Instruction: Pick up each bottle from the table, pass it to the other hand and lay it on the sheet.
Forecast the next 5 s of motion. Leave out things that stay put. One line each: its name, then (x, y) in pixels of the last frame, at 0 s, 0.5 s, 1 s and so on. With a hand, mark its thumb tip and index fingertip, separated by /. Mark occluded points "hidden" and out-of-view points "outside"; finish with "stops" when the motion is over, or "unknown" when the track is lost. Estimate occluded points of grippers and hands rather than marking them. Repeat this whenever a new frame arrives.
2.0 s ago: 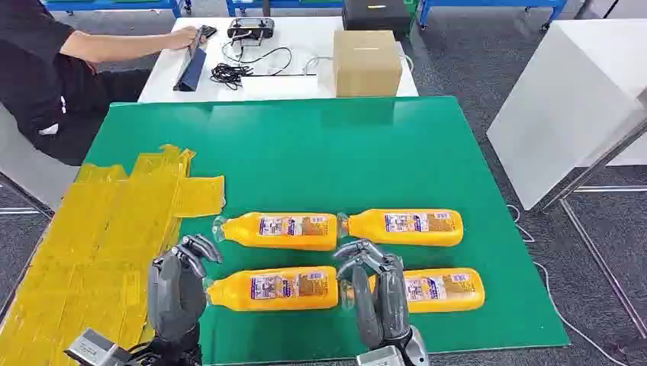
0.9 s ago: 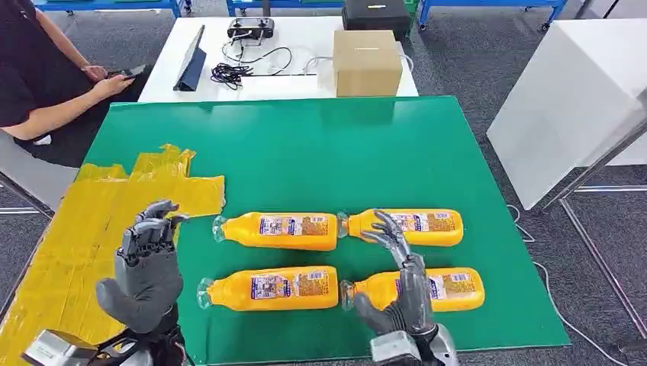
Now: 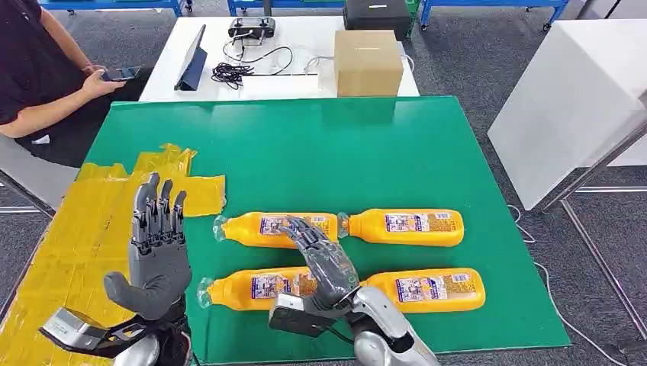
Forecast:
orange detergent bottle: (272, 289) (272, 289) (272, 289) (272, 289) (271, 293) (275, 277) (280, 233) (275, 217) (232, 224) (200, 240) (174, 261)
left robot hand: (110, 276)/(142, 186) (117, 269)/(149, 183) (108, 270)/(136, 186) (99, 271)/(124, 188) (97, 267)/(122, 185) (100, 260)/(125, 186) (123, 251)/(141, 201) (162, 255)/(171, 205) (189, 265)/(177, 217) (193, 270)/(176, 224) (183, 271)/(169, 228)
right robot hand: (284, 294)/(279, 227) (280, 308)/(259, 250) (286, 312)/(269, 258) (292, 315)/(280, 267) (299, 313)/(281, 272) (299, 303)/(290, 259) (295, 277)/(307, 223) (292, 262)/(303, 208) (268, 267)/(264, 213) (246, 278)/(233, 224) (224, 293)/(206, 240)

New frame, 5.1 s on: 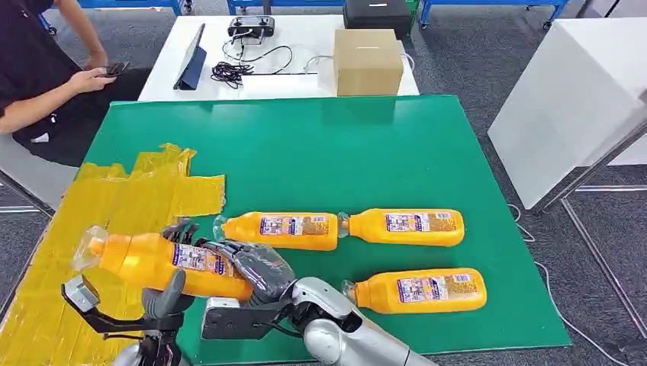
orange detergent bottle: (169, 265) (180, 261) (147, 260) (147, 272) (182, 254) (196, 243) (193, 248) stops
orange detergent bottle: (279, 231) (279, 231) (279, 231) (279, 231) (279, 231) (280, 227) (280, 227) (280, 227) (280, 227) (284, 223) (289, 206)
orange detergent bottle: (404, 226) (404, 226) (404, 226) (404, 226) (404, 226) (404, 226) (404, 226) (404, 226) (404, 226) (408, 224) (416, 220)
left robot hand: (181, 271)/(168, 228) (203, 264)/(183, 230) (174, 277)/(162, 231) (172, 285)/(171, 241) (195, 277)/(180, 221) (203, 260)/(184, 205) (201, 246)/(179, 186) (193, 238)/(167, 171) (194, 233)/(167, 166) (193, 225)/(180, 165) (186, 225)/(201, 182)
right robot hand: (219, 296)/(201, 243) (224, 304)/(210, 241) (312, 254)/(337, 192) (326, 241)/(346, 186) (329, 243)/(343, 184) (324, 235)/(338, 189) (314, 235)/(327, 195) (300, 238)/(310, 196) (290, 242)/(293, 204) (297, 243)/(296, 207) (304, 237)/(310, 194)
human hand on the left: (105, 70)/(115, 79) (102, 70)/(119, 78) (106, 70)/(122, 78) (107, 71)/(122, 79) (106, 72)/(122, 78) (109, 70)/(124, 76) (111, 67)/(125, 75) (113, 65)/(126, 74) (115, 61)/(129, 67) (139, 50)/(152, 53) (175, 41)/(185, 47)

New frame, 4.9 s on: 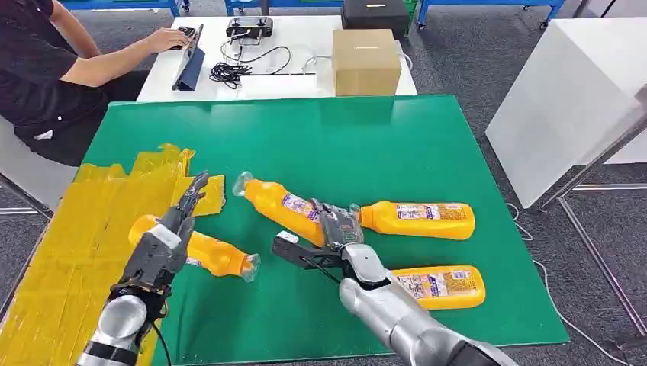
orange detergent bottle: (193, 248) (193, 248) (193, 248) (161, 194) (132, 115) (153, 77) (160, 74) (165, 74) (169, 73) stops
orange detergent bottle: (293, 213) (274, 175) (217, 212) (176, 251) (165, 253) (161, 246) (154, 241) (143, 265) (132, 289) (129, 280) (139, 203)
left robot hand: (192, 220)/(206, 175) (162, 243)/(182, 208) (179, 265)/(173, 215) (183, 262)/(164, 205) (177, 265)/(156, 212) (179, 258)/(153, 217) (186, 252)/(148, 215) (180, 267)/(145, 225) (173, 283)/(143, 236) (145, 282)/(120, 226) (145, 280)/(120, 221)
right robot hand: (308, 241)/(312, 201) (287, 220)/(302, 165) (259, 258)/(250, 196) (218, 289)/(207, 232) (208, 290)/(196, 234) (214, 296)/(208, 236) (255, 306)/(260, 241) (326, 315)/(328, 248) (397, 325)/(397, 255) (437, 334)/(452, 266) (449, 324)/(458, 263)
human hand on the left: (182, 33)/(192, 42) (148, 71)/(156, 65) (165, 205)/(152, 220) (139, 179)/(136, 200) (122, 129)/(139, 152) (152, 101)/(170, 108) (145, 111)/(158, 118) (123, 152)/(126, 162) (100, 193)/(94, 206) (105, 239)/(90, 266) (120, 192)/(128, 217)

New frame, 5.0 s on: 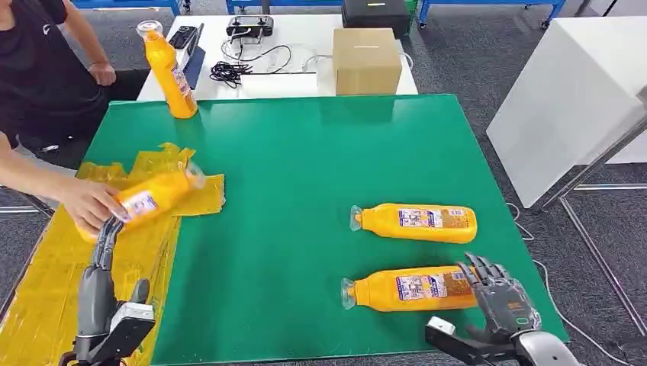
orange detergent bottle: (139, 203) (123, 87) (131, 80) (138, 75) stops
orange detergent bottle: (418, 291) (409, 283) (385, 270) (362, 246) (332, 192) (251, 212) (198, 248) (192, 254) (188, 255) (189, 251) (137, 278)
left robot hand: (145, 280)/(120, 221) (153, 267)/(131, 207) (141, 276)/(145, 216) (149, 284)/(164, 221) (222, 285)/(192, 213) (233, 272)/(196, 199) (214, 267)/(185, 194) (209, 270)/(187, 209) (211, 268)/(191, 218) (221, 262)/(198, 219) (177, 290)/(173, 251)
right robot hand: (449, 324)/(458, 263) (424, 309)/(418, 258) (399, 299)/(397, 246) (373, 278)/(378, 223) (331, 233)/(352, 175) (274, 255)/(279, 197) (242, 282)/(232, 226) (236, 286)/(225, 229) (242, 292)/(232, 231) (266, 301)/(261, 230) (380, 280)/(401, 211)
human hand on the left: (120, 192)/(128, 217) (124, 106)/(142, 112) (110, 90)/(121, 98) (99, 78)/(104, 87) outside outside outside outside outside outside outside

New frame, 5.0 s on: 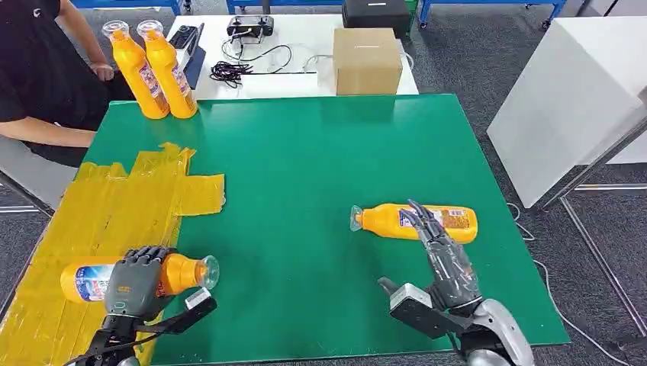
orange detergent bottle: (137, 278) (145, 280) (148, 274) (147, 273) (146, 266) (126, 236) (89, 109) (117, 80) (112, 75) stops
orange detergent bottle: (418, 222) (418, 222) (418, 222) (418, 222) (418, 222) (418, 222) (419, 225) (412, 229) (349, 227) (291, 235) (241, 241)
left robot hand: (177, 290)/(173, 251) (182, 297)/(176, 242) (184, 275)/(162, 220) (165, 272)/(154, 212) (168, 270)/(159, 209) (168, 266)/(160, 206) (182, 252)/(177, 194) (177, 254)/(180, 200) (157, 272)/(179, 220) (202, 276)/(185, 226) (235, 279)/(192, 227)
right robot hand: (380, 280)/(401, 211) (423, 278)/(433, 207) (464, 257)/(486, 207) (460, 253)/(484, 207) (435, 243)/(450, 199) (422, 243)/(428, 204) (427, 243)/(426, 210) (421, 249)/(424, 214) (367, 256)/(364, 210) (317, 264)/(310, 214) (272, 272)/(262, 217)
human hand on the left: outside outside outside (96, 171)/(98, 184) (132, 237)/(110, 257) (112, 211)/(92, 244) (83, 121)/(100, 148) (114, 93)/(127, 109) (99, 78)/(104, 86) outside outside

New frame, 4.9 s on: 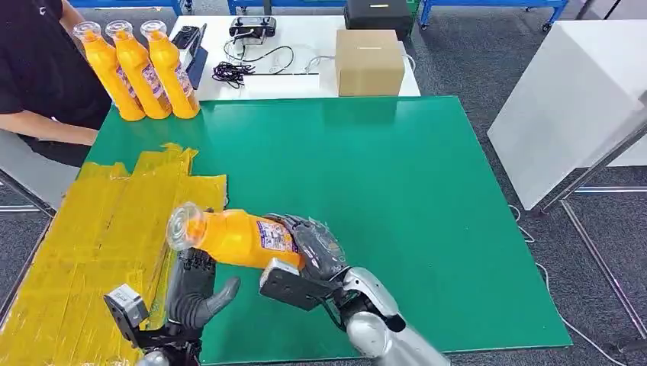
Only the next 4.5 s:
orange detergent bottle: (246, 241) (224, 244) (209, 254) (195, 266) (185, 275) (165, 249) (164, 252) (182, 233) (200, 215) (223, 196)
left robot hand: (238, 279)/(190, 231) (224, 280)/(198, 215) (215, 283)/(191, 222) (207, 286)/(180, 233) (204, 289)/(174, 242) (196, 270)/(189, 223) (194, 275)/(194, 228) (197, 258)/(179, 210) (200, 240)/(163, 191) (205, 238)/(167, 190)
right robot hand: (277, 271)/(266, 216) (254, 275)/(247, 221) (243, 283)/(236, 230) (234, 292)/(227, 240) (228, 299)/(221, 247) (231, 315)/(235, 235) (245, 297)/(234, 233) (253, 299)/(242, 235) (261, 300)/(250, 238) (264, 301)/(252, 241)

